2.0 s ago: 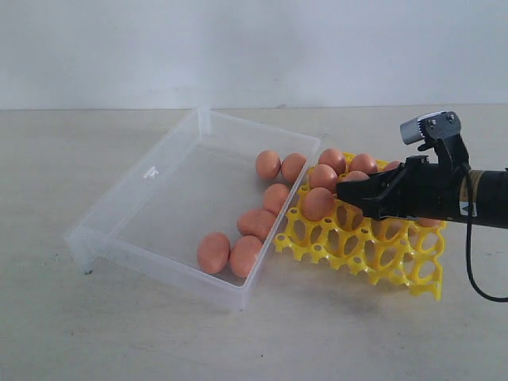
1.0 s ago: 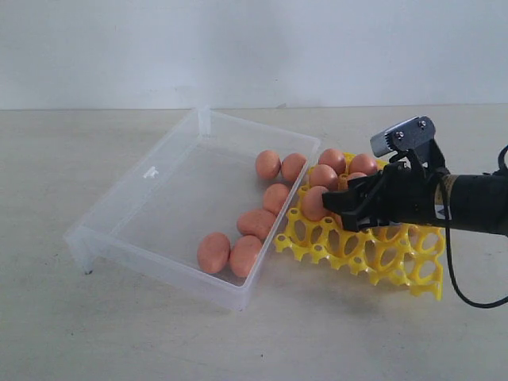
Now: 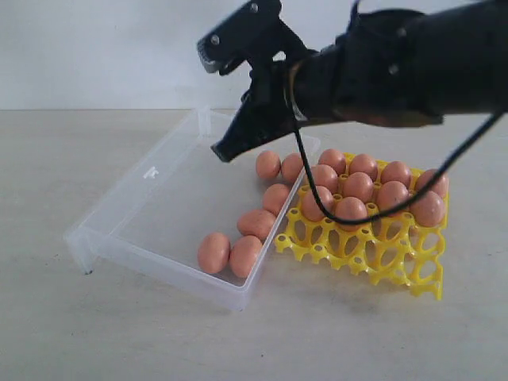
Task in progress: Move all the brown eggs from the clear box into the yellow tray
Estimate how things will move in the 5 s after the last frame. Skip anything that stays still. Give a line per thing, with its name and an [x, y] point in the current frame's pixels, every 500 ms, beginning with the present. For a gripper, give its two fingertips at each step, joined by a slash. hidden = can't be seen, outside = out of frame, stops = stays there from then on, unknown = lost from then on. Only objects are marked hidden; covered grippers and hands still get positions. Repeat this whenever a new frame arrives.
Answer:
brown egg: [256, 224] [256, 224] [256, 224] [257, 223] [264, 214] [295, 172] [326, 129] [405, 141] [391, 184] [387, 211] [383, 211]
robot's right gripper: [248, 107]/[248, 107] [218, 199]/[221, 194] [238, 229]/[248, 199] [247, 229]/[261, 204] [252, 239]/[264, 215] [235, 194]/[254, 171] [300, 144]/[334, 127] [380, 118]/[411, 115] [369, 193]/[386, 187] [368, 210]/[387, 204] [362, 218]/[382, 208]

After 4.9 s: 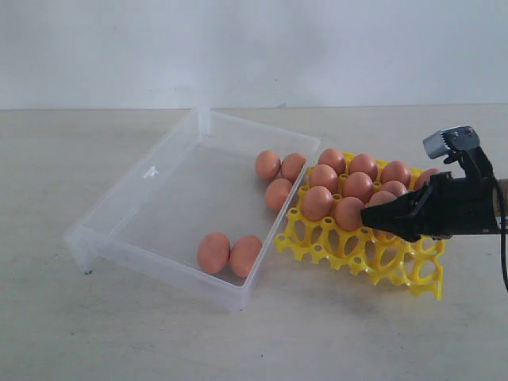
brown egg: [383, 211] [383, 210] [386, 221] stops
robot's right gripper: [364, 215]/[384, 207] [364, 214]/[384, 204] [358, 211]/[385, 199] [352, 121]/[364, 117] [280, 165]/[280, 165] [392, 92]/[392, 92] [290, 102]/[291, 102] [224, 125]/[224, 125] [234, 140]/[234, 140] [204, 228]/[222, 226] [185, 234]/[231, 233]

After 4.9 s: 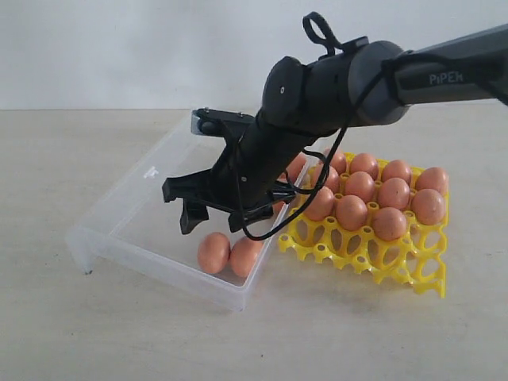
brown egg: [214, 252] [212, 252] [205, 244] [203, 208] [194, 173] [190, 158] hidden [482, 44] [441, 165] [456, 204] [429, 221]
brown egg: [246, 256] [244, 260] [234, 258] stops
brown egg: [279, 194] [280, 194] hidden [264, 188] stops
brown egg: [294, 167] [294, 167] hidden [275, 161] [275, 161] hidden [275, 161] stops
clear plastic box: [198, 206] [199, 206] [183, 205] stops
robot's right gripper: [183, 226]/[229, 224] [189, 245]/[231, 244] [185, 237]/[219, 237] [179, 187]/[213, 186] [152, 153]/[187, 144] [208, 124]/[247, 116] [423, 34]/[466, 41] outside [429, 161]/[450, 160] [452, 178]/[481, 176] [415, 211]/[443, 205]

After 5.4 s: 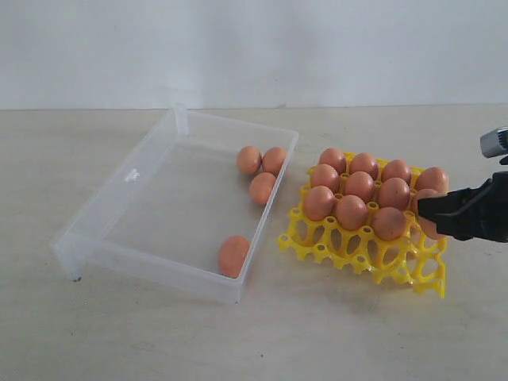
brown egg: [435, 220] [430, 224] [429, 228] [427, 233] stops
brown egg: [234, 256] [234, 256] [234, 256] [234, 256] [234, 256] [234, 256] [234, 256] [234, 256] [234, 256] [223, 242] [211, 229]
robot's right gripper: [422, 207]/[451, 199] [416, 212]/[444, 204] [416, 211]/[445, 203] [425, 176]/[454, 171] [431, 97]/[431, 97] [374, 172]/[374, 172] [319, 51]/[319, 51] [228, 49]/[228, 49] [202, 176]/[202, 176] [198, 254]/[238, 233] [202, 265]/[243, 247]

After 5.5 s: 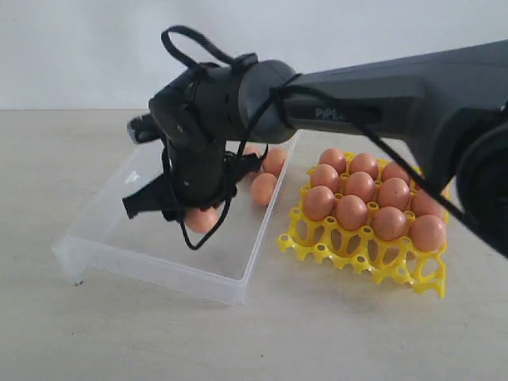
brown egg: [200, 216] [252, 205] [303, 195] [316, 214] [305, 221] [306, 214] [306, 217] stops
robot's right gripper: [180, 218]/[213, 205] [149, 171]/[186, 154] [309, 159]/[337, 150] [295, 207]/[312, 194] [287, 219]/[305, 204] [292, 213]/[311, 197] [290, 207]/[312, 191] [278, 115]/[280, 114] [231, 81]/[231, 81] [226, 182]/[226, 182] [218, 146]/[252, 136]

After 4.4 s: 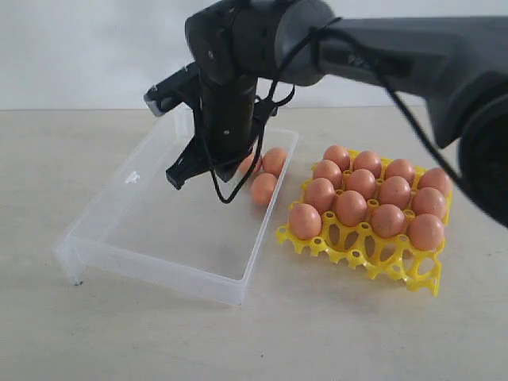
brown egg: [264, 189] [264, 189] [264, 189] [264, 189] [262, 188] [261, 188] [260, 190] [247, 189] [199, 154] [198, 129] [268, 118]
brown egg: [249, 160] [249, 160] [249, 160] [246, 160] [237, 158] [234, 160] [242, 160] hidden hidden [264, 156] [264, 156]
brown egg: [275, 161] [275, 161] [275, 161] [274, 161] [272, 161] [271, 161] [274, 162] [286, 164] stops
clear plastic box: [183, 206] [183, 206] [183, 206] [183, 206] [181, 206] [180, 206] [183, 206] [195, 207] stops
robot's right gripper: [226, 173]/[226, 173] [210, 160]/[242, 145] [227, 149]/[259, 148] [224, 162]/[254, 164] [227, 167]/[258, 163] [239, 170]/[271, 160] [238, 185]/[271, 177] [242, 203]/[272, 198] [160, 154]/[191, 139] [211, 183]/[243, 163] [298, 141]/[331, 119]

